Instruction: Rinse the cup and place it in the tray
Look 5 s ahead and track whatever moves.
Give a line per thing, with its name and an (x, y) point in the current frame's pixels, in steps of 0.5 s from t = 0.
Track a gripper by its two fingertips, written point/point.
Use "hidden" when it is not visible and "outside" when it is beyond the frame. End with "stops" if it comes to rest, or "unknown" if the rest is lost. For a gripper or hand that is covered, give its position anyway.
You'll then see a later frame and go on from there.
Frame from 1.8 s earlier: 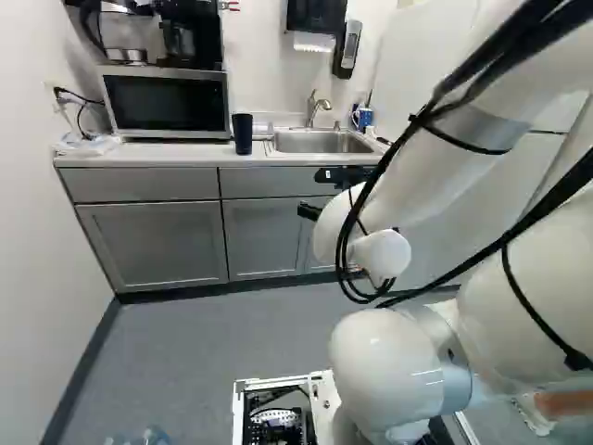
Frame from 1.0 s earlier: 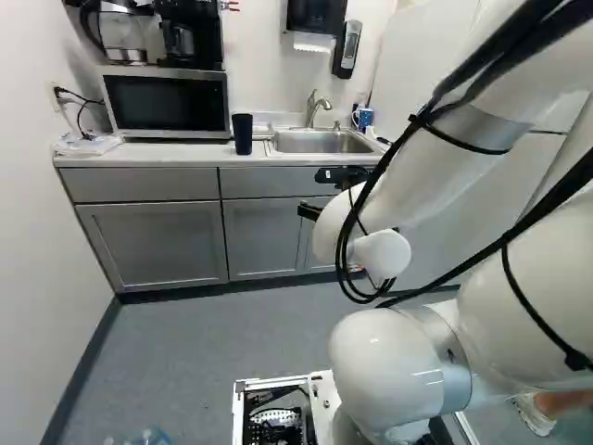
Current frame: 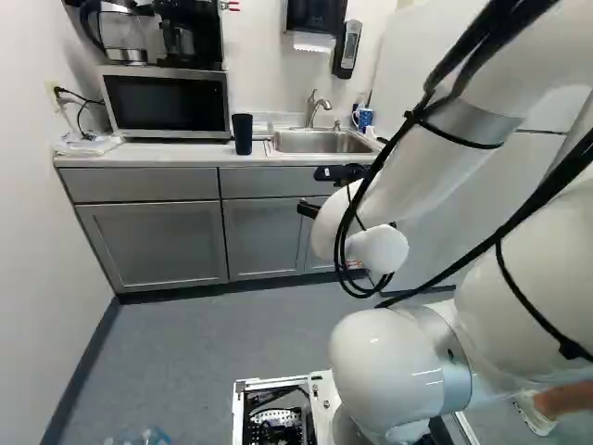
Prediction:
black two-finger gripper: (298, 206)/(346, 209) (299, 195)/(346, 197) (299, 183)/(346, 186) (299, 171)/(347, 174) (299, 157)/(347, 160) (299, 143)/(346, 146) (298, 132)/(345, 135) (298, 120)/(344, 123) (297, 109)/(343, 112) (295, 101)/(342, 104) (294, 95)/(341, 98)

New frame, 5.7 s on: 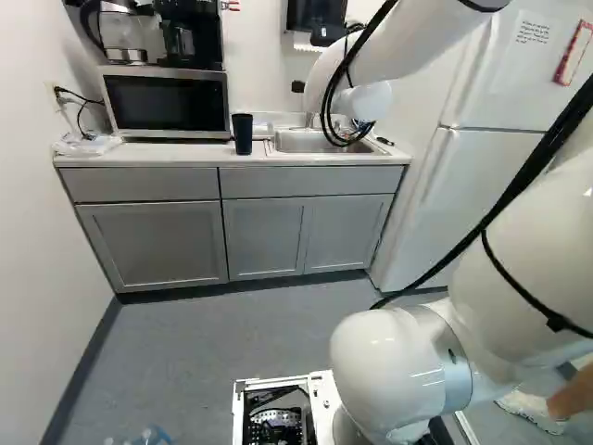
dark blue cup: (243, 133) (243, 133) (243, 133) (243, 133) (238, 135) (230, 136) (217, 139) (215, 141) (216, 143) (216, 146) (208, 149)
black two-finger gripper: (293, 86)/(340, 89) (293, 76)/(341, 79) (294, 72)/(341, 75) stops

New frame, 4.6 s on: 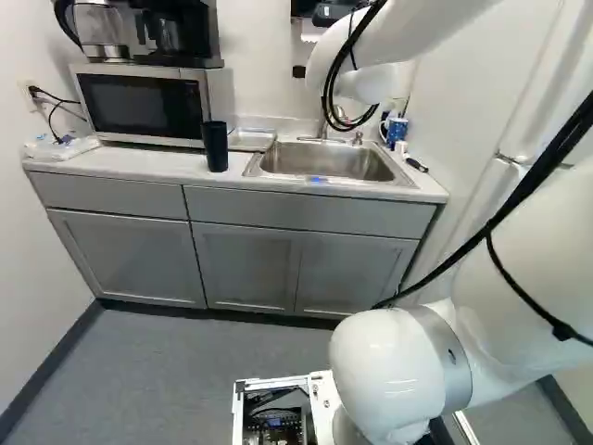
dark blue cup: (216, 146) (206, 150) (196, 154) (190, 157) stops
black two-finger gripper: (294, 71)/(341, 74) (294, 71)/(341, 74) (294, 71)/(341, 74) (293, 72)/(340, 74) (293, 72)/(339, 75) (292, 83)/(336, 84) (291, 93)/(333, 93) (290, 100)/(330, 100) (290, 101)/(328, 101) (291, 100)/(328, 100) (290, 95)/(326, 95)

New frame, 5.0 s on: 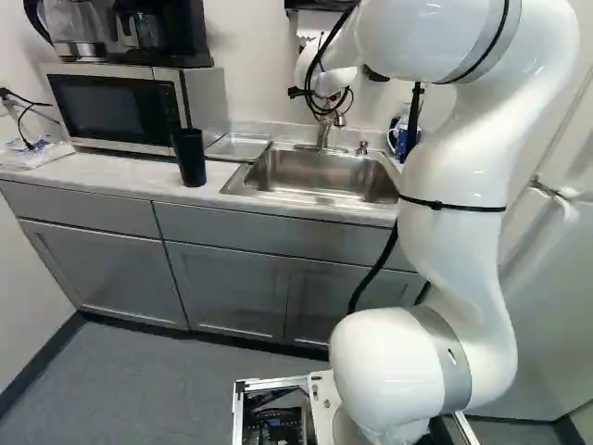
black two-finger gripper: (290, 95)/(326, 95) (290, 93)/(326, 93) (292, 92)/(329, 93) (298, 93)/(336, 94) (308, 96)/(349, 97) (316, 106)/(359, 107) (320, 129)/(364, 129) (323, 153)/(368, 152) (323, 153)/(368, 152) (310, 153)/(355, 152) (295, 154)/(339, 152)

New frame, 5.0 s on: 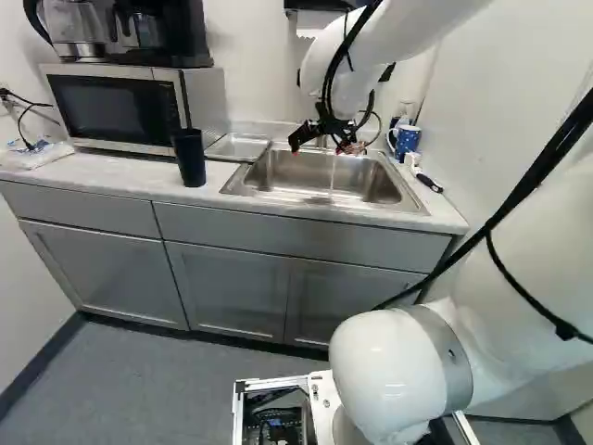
black two-finger gripper: (295, 154)/(339, 152) (279, 154)/(324, 151) (263, 156)/(308, 150) (248, 158)/(291, 149) (230, 160)/(274, 148) (211, 161)/(257, 148) (194, 164)/(238, 148) (176, 166)/(222, 150) (169, 167)/(215, 152) stops

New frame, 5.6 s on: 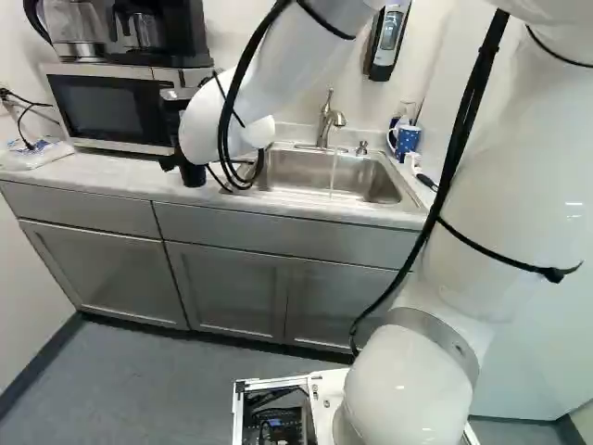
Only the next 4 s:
black two-finger gripper: (165, 169)/(212, 158) (163, 166)/(211, 158) (160, 161)/(209, 156) (158, 160)/(208, 157) (160, 164)/(208, 161) (164, 167)/(209, 164) (170, 166)/(208, 163) (176, 164)/(208, 162) (181, 159)/(212, 157)

